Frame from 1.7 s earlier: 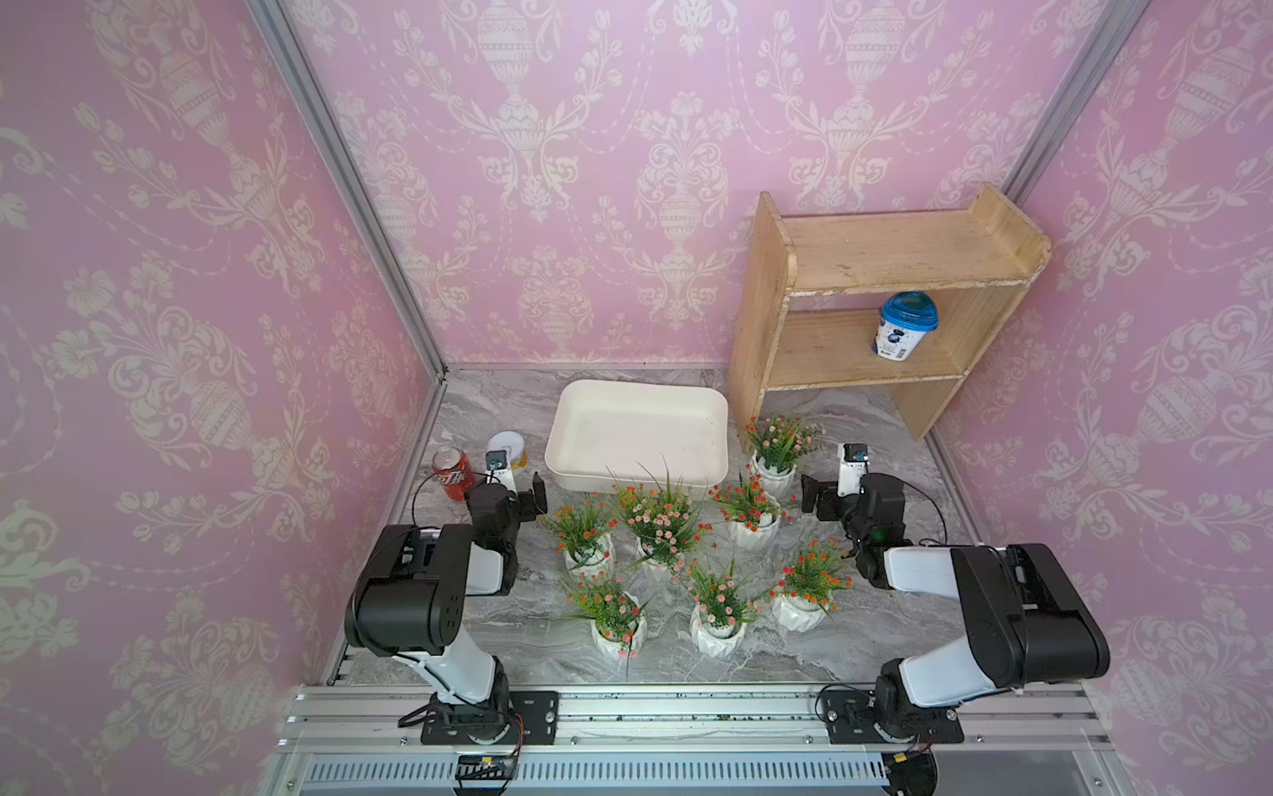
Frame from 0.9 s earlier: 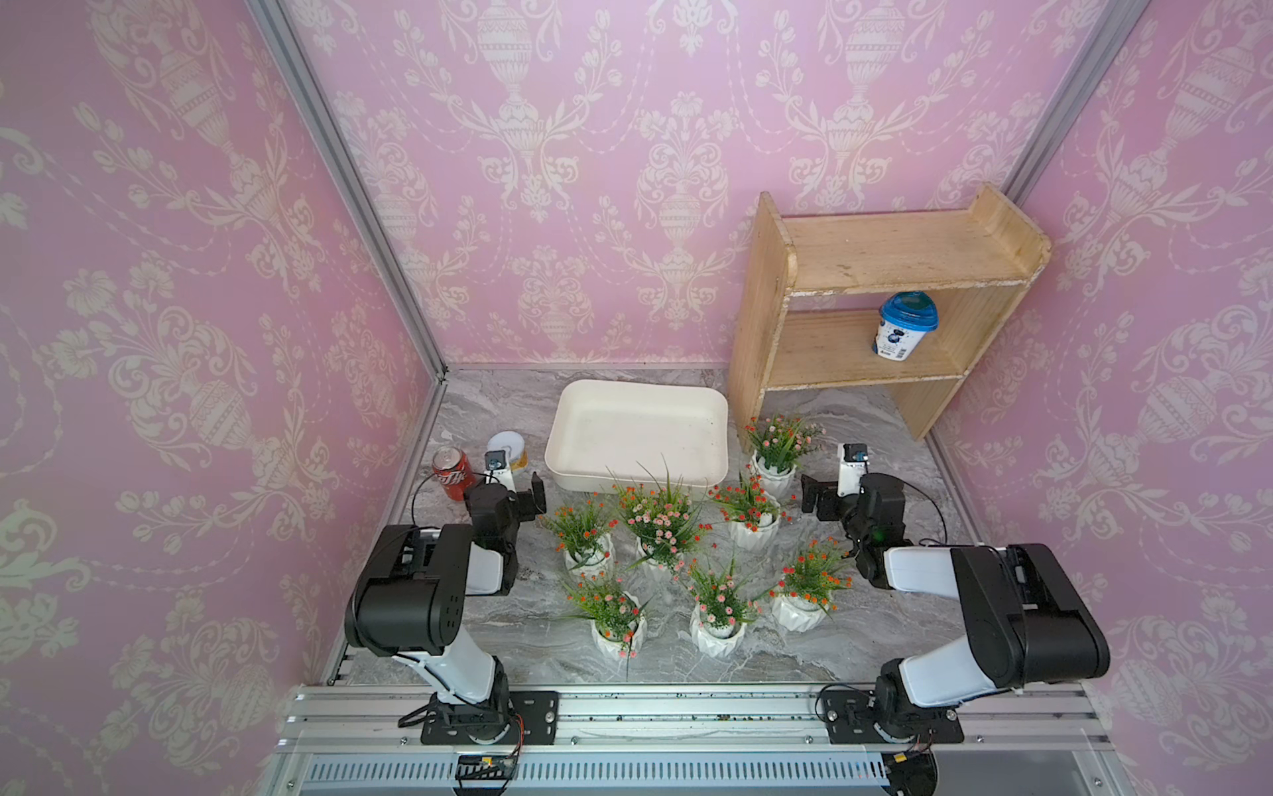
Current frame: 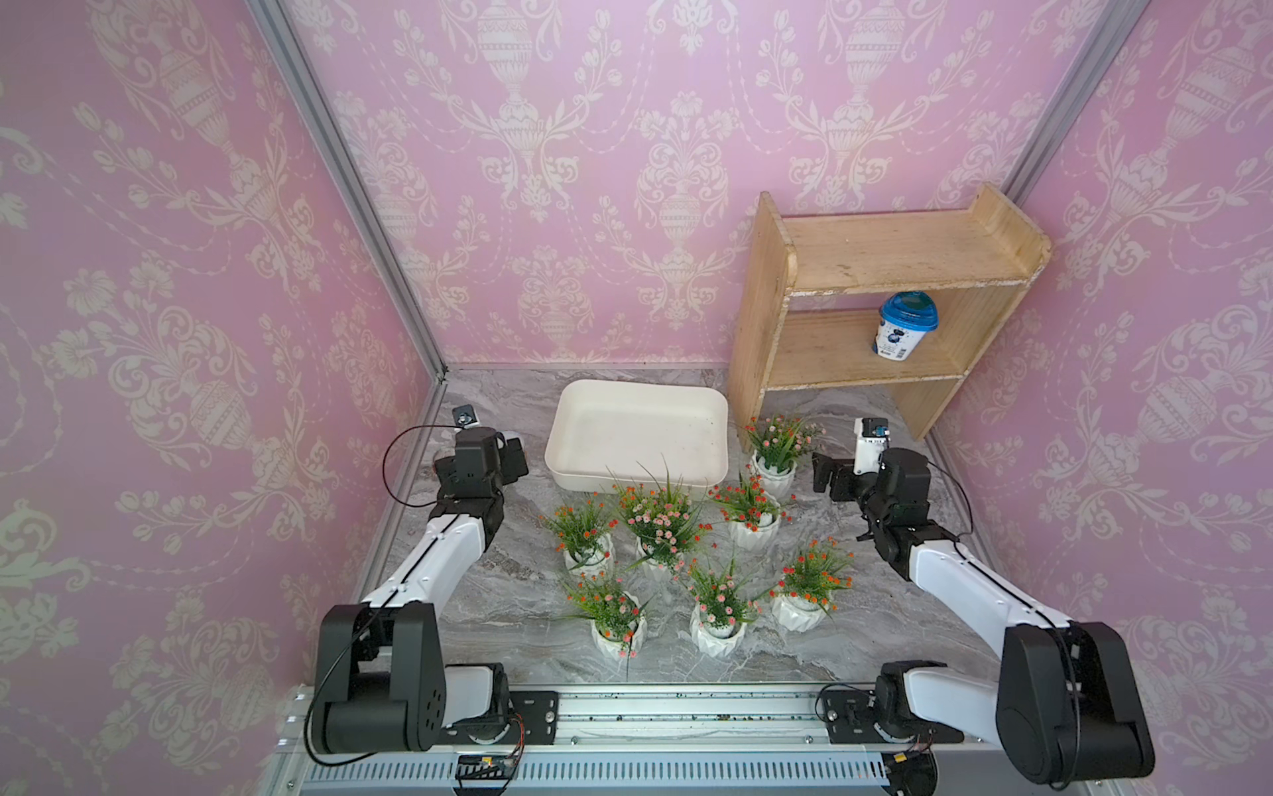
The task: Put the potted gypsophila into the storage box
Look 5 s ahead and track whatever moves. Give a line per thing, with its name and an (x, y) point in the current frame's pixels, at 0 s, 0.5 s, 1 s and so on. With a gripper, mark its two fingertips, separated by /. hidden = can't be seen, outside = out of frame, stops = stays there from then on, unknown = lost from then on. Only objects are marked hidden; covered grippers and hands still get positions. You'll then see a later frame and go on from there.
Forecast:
robot's left gripper: (457, 459)/(508, 445) (442, 469)/(497, 448) (479, 473)/(534, 456) (574, 423)/(627, 419) (463, 520)/(517, 490) (497, 594)/(541, 555) (531, 581)/(569, 550) (540, 576)/(576, 548) (553, 571)/(576, 555) (555, 568)/(571, 557) (552, 566)/(558, 562)
robot's right gripper: (814, 455)/(863, 455) (844, 424)/(896, 437) (843, 437)/(884, 459) (832, 457)/(868, 481) (811, 472)/(849, 494) (805, 472)/(844, 493) (808, 471)/(847, 493) (810, 472)/(849, 494) stops

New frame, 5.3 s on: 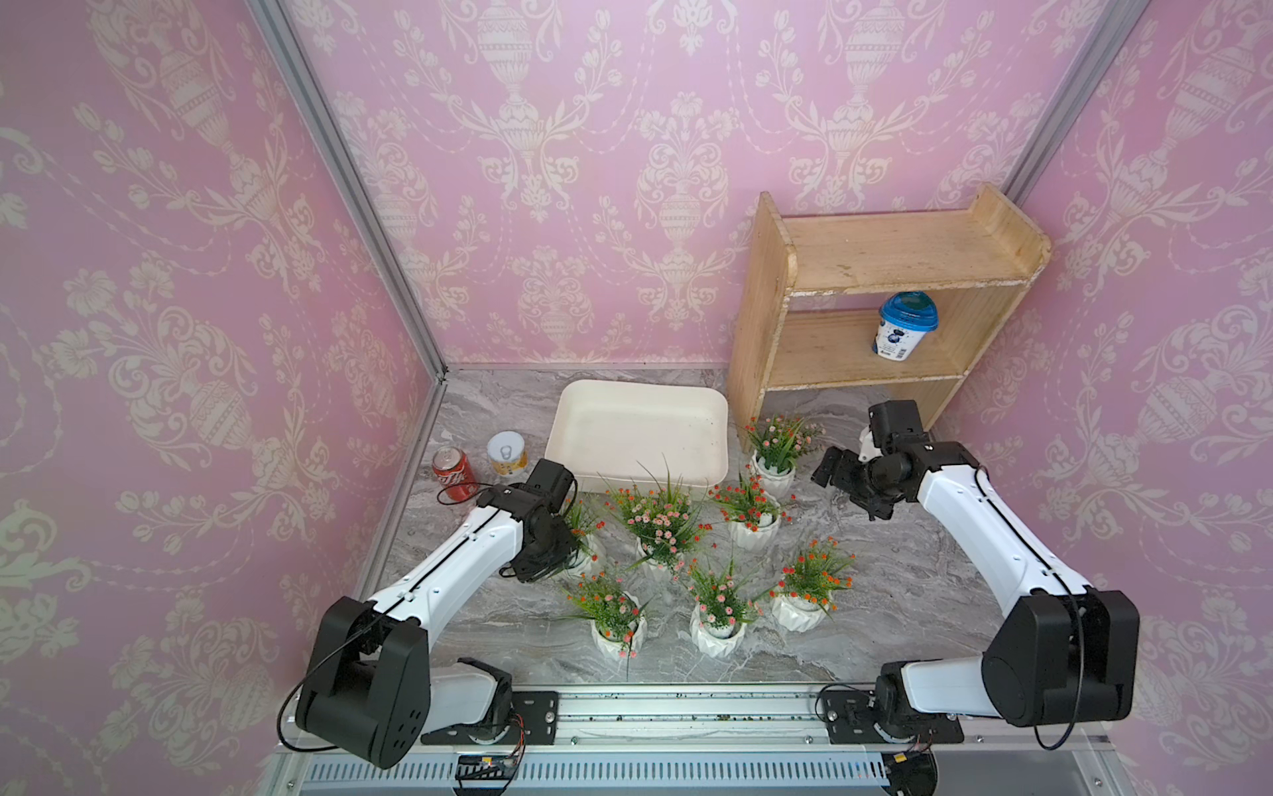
white pot with orange flowers: (575, 541) (575, 537) (577, 497) (577, 432) (589, 393) (591, 384) (589, 390) stops
robot's left gripper: (551, 566)/(557, 563) (548, 559)/(553, 556) (547, 520)/(553, 517) (546, 448)/(552, 446) (562, 402)/(567, 401) (566, 401)/(570, 400) (564, 406)/(569, 405) (561, 408)/(565, 407) (562, 404)/(567, 403) stops

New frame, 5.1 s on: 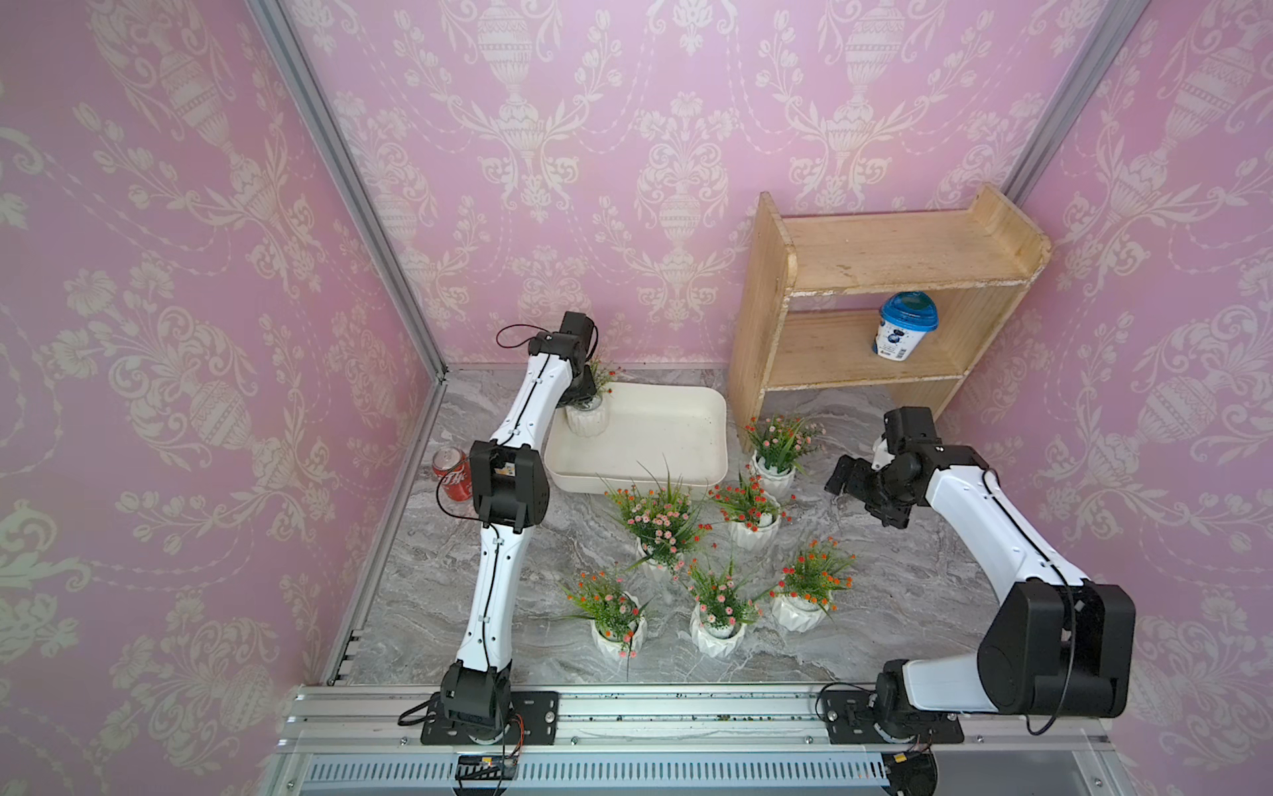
robot's left gripper: (561, 401)/(574, 398) (543, 385)/(570, 377) (506, 402)/(558, 387) (462, 561)/(518, 536) (516, 626)/(571, 610) (563, 630)/(612, 618) (551, 641)/(597, 626) (539, 644)/(584, 626) (561, 634)/(602, 618) (575, 632)/(604, 621) (588, 626)/(602, 621)
robot's right gripper: (827, 487)/(870, 511) (827, 486)/(871, 511) (809, 465)/(851, 484) (774, 457)/(817, 469) (761, 453)/(804, 464) (770, 462)/(815, 472) (770, 465)/(815, 476) (770, 468)/(815, 479) stops

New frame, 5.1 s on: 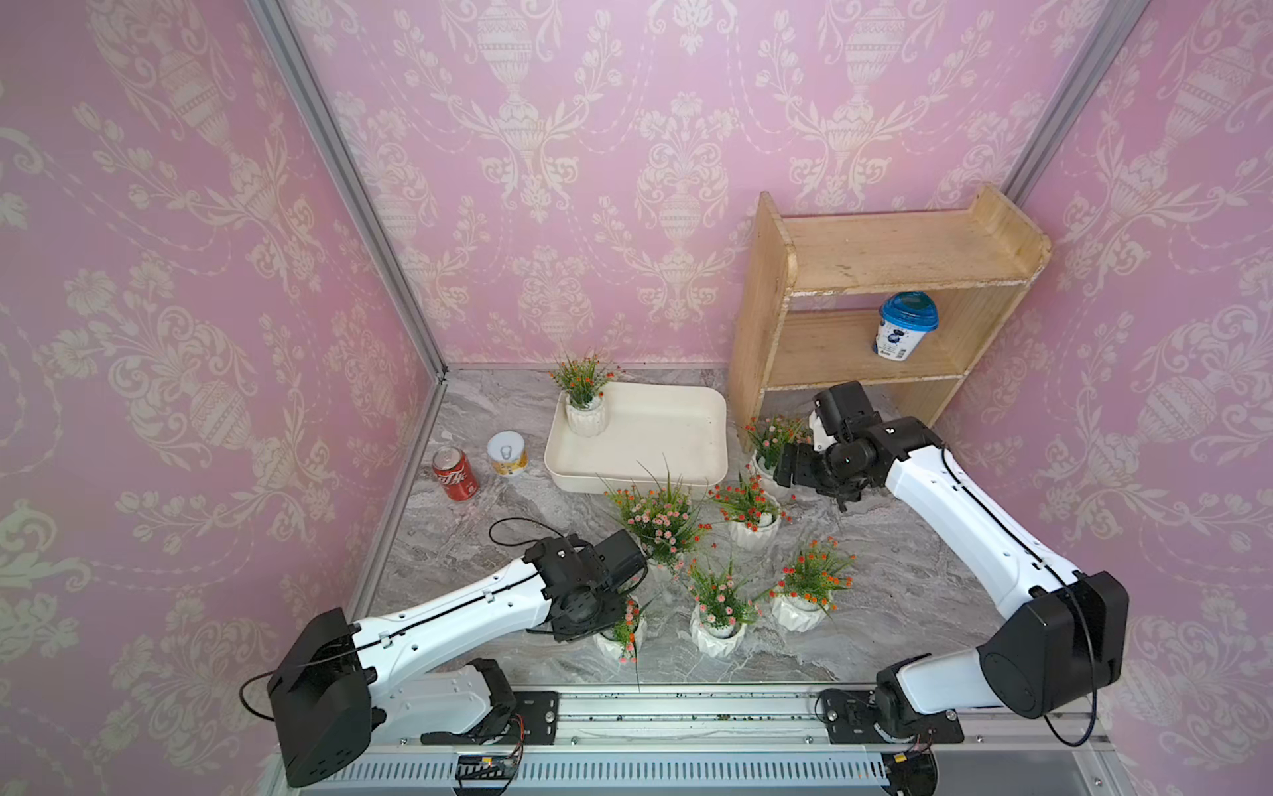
white pot with pink-orange flowers: (619, 621) (611, 614) (599, 603) (580, 569) (567, 508) (553, 448) (563, 422) (567, 426) (569, 439) (571, 449) (571, 449)
robot's left gripper: (590, 625)/(601, 621) (587, 622)/(592, 621) (578, 614)/(583, 612) (556, 581)/(561, 579) (538, 534)/(542, 532) (531, 459)/(535, 458) (545, 427)/(549, 426) (551, 434)/(555, 433) (555, 452)/(559, 451) (556, 463)/(560, 462) (554, 463)/(558, 462)
robot's right gripper: (775, 476)/(821, 486) (778, 477)/(824, 488) (782, 475)/(828, 487) (780, 475)/(826, 487) (790, 472)/(835, 485) (801, 470)/(846, 486) (809, 473)/(854, 491) (813, 482)/(857, 501) stops

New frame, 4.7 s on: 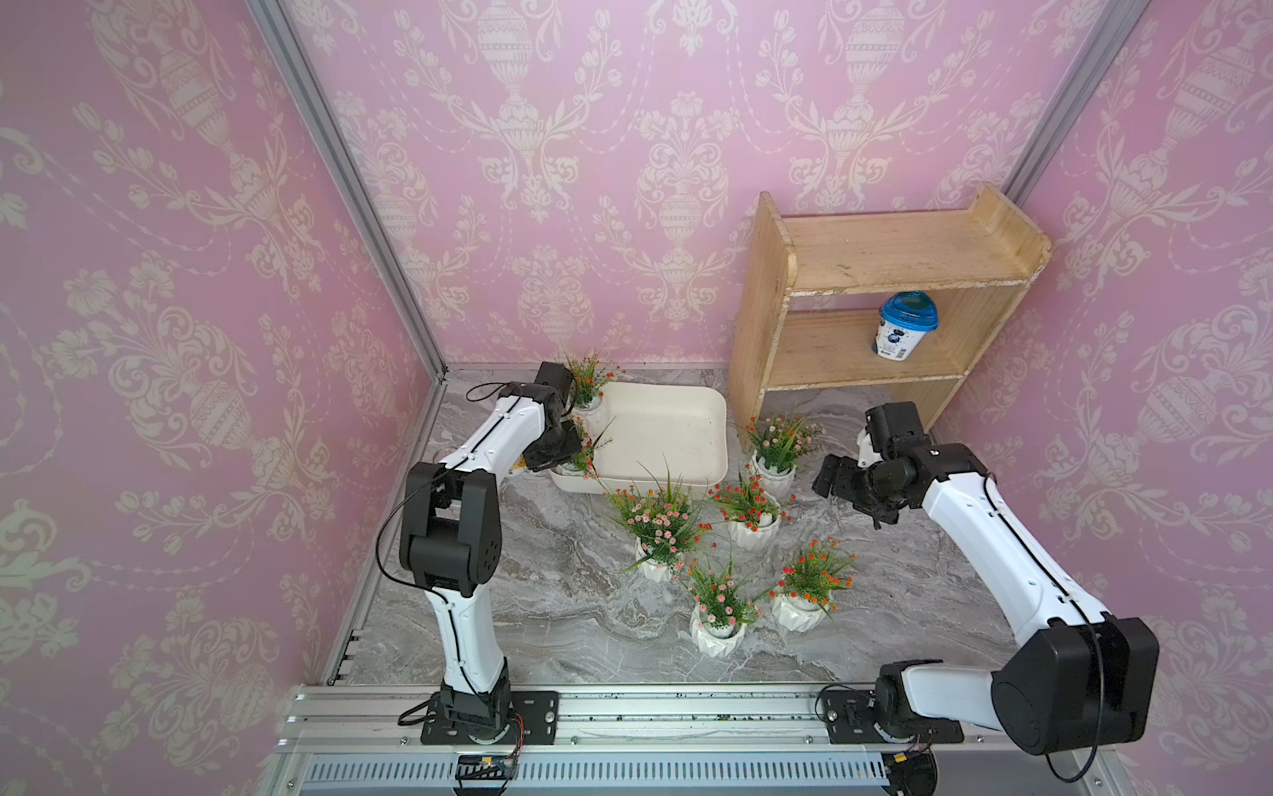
robot's left gripper: (556, 463)/(560, 462) (553, 463)/(557, 461) (547, 459)/(556, 455) (535, 454)/(552, 446) (511, 480)/(548, 462) (508, 501)/(545, 481) stops
robot's right gripper: (814, 486)/(859, 505) (815, 488)/(859, 506) (814, 488)/(859, 506) (810, 482)/(853, 501) (799, 486)/(837, 504) (798, 504)/(833, 520) (816, 499)/(853, 518) (791, 507)/(825, 522) (778, 506)/(809, 520) (771, 510)/(796, 521) (774, 513)/(787, 519)

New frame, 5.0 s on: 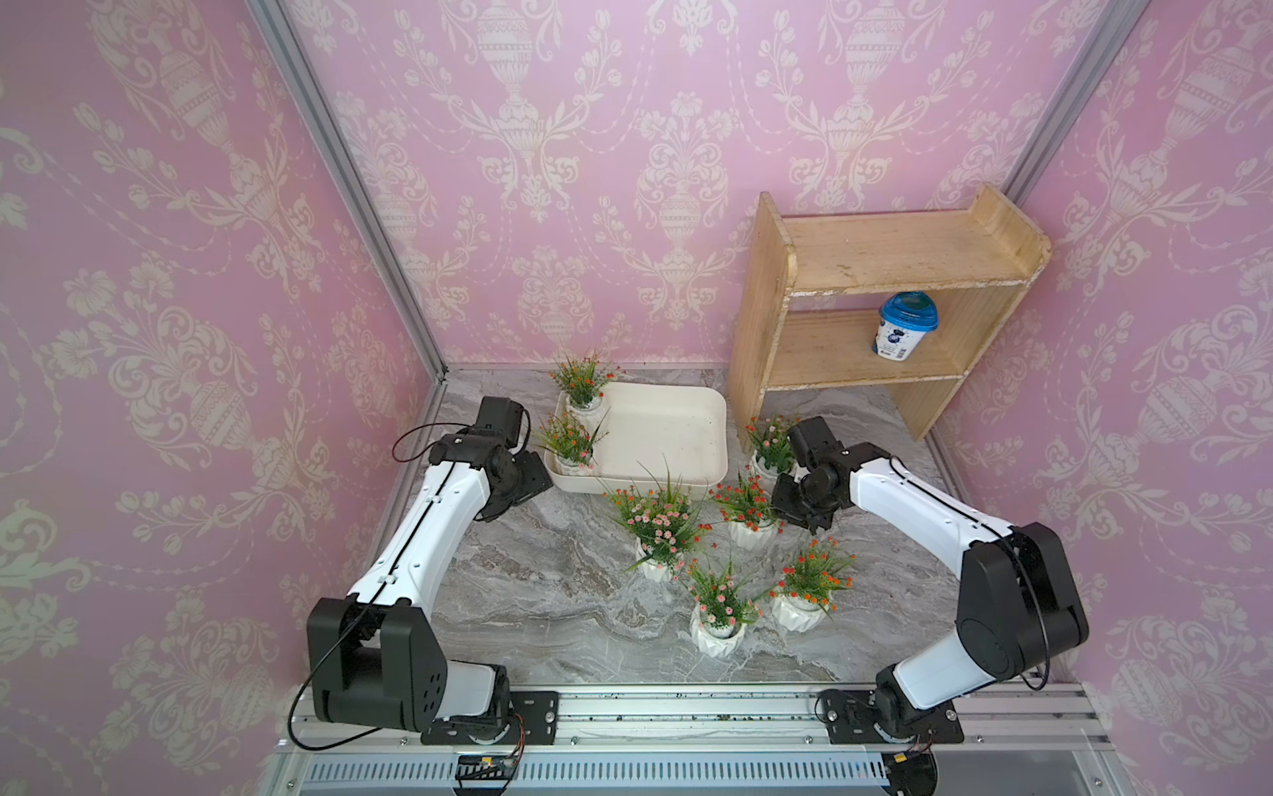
white pot with red flowers: (750, 513) (751, 513) (757, 513) (755, 496) (746, 466) (716, 435) (666, 402) (644, 398) (636, 400) stops
robot's left gripper: (504, 505)/(541, 484) (504, 505)/(542, 484) (505, 509)/(542, 487) (504, 508)/(542, 486) (503, 508)/(540, 486) (487, 506)/(535, 476) (474, 507)/(522, 476) (481, 523)/(526, 490) (488, 528)/(532, 495) stops
robot's right gripper: (773, 513)/(787, 519) (775, 515)/(782, 518) (780, 517)/(784, 518) (783, 500)/(787, 501) (780, 476)/(784, 477) (740, 426)/(744, 427) (685, 401)/(688, 402) (663, 412)/(666, 413) (656, 413)/(658, 415) (652, 414)/(654, 416) (644, 404)/(649, 408)

